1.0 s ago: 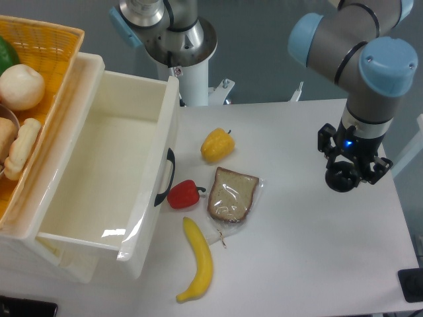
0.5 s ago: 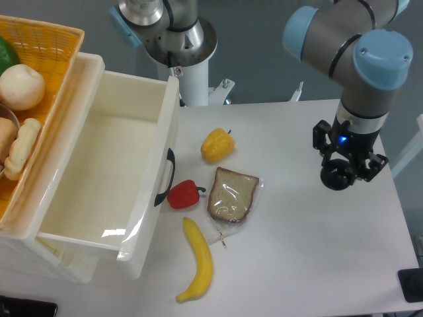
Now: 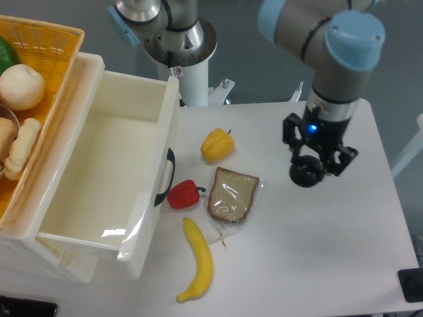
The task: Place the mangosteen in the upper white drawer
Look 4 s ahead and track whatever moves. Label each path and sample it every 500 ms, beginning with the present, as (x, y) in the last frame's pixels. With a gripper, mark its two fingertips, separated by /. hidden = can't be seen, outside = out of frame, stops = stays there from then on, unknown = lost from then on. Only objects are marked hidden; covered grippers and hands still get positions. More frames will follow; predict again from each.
dark purple mangosteen: (305, 172) (236, 147) (168, 136) (128, 138) (110, 151) (97, 201) (90, 219) (108, 230) (119, 235)
gripper: (309, 174)/(303, 170) (240, 146)/(234, 142) (160, 129)/(154, 124) (125, 142)/(120, 136) (116, 157)/(108, 143) (126, 169)/(107, 135) (138, 164)/(115, 132) (252, 170)/(219, 147) (319, 184)/(289, 158)

